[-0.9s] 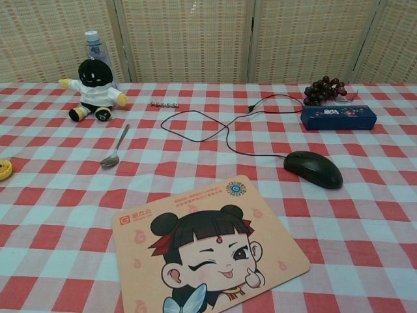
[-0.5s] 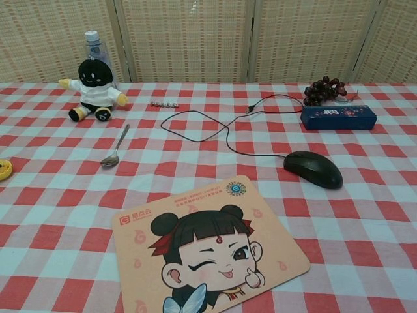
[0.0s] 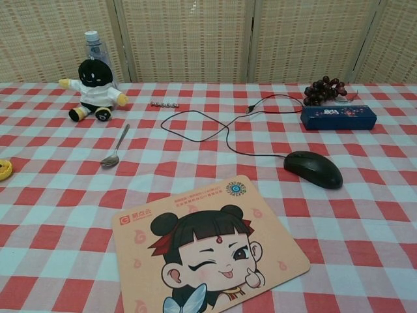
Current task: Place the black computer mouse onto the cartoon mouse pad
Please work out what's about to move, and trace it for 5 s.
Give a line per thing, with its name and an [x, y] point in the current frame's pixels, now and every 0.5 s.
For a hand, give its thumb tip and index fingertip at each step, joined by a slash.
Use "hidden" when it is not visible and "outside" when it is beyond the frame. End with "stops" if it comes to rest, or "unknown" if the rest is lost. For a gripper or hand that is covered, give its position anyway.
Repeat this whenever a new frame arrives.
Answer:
black computer mouse: [314, 170] [314, 170] [314, 170] [310, 170] [294, 173] [278, 176] [274, 176] stops
right robot hand: outside [397, 147]/[360, 147] [385, 153]/[350, 156] [365, 162]/[334, 165] [346, 169]/[315, 174] [326, 176]/[295, 182] [323, 160]/[289, 169] [316, 167]/[280, 149] [303, 175]/[257, 143] [293, 181]/[246, 153] [289, 185]/[248, 162]

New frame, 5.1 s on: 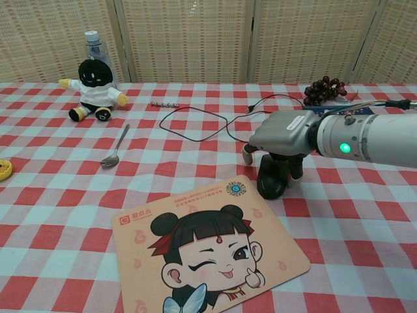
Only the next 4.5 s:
black computer mouse: [273, 176] [273, 174] [264, 171] [238, 183] [215, 211] [205, 230] [204, 231] [195, 235] stops
right robot hand: [289, 185]/[249, 164] [288, 182]/[257, 165] [280, 180]/[251, 162] [255, 192]/[223, 175] [234, 215]/[195, 200] [225, 230]/[182, 218] [225, 228]/[175, 222] [236, 218]/[167, 208] [309, 171]/[266, 149] outside

